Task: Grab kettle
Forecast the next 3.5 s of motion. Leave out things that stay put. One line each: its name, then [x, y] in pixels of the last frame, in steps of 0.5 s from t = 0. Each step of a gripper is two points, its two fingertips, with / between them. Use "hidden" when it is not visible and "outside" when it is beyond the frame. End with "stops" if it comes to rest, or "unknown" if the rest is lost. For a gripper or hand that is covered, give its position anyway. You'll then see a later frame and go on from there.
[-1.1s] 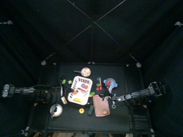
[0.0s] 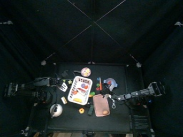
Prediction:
robot's left gripper: [71, 86]/[73, 89] [60, 95]/[63, 98] [55, 104]/[60, 107] [51, 106]/[58, 110] [51, 107]/[57, 110] [52, 108]/[57, 111] [52, 108]/[57, 111] [53, 108]/[57, 110]

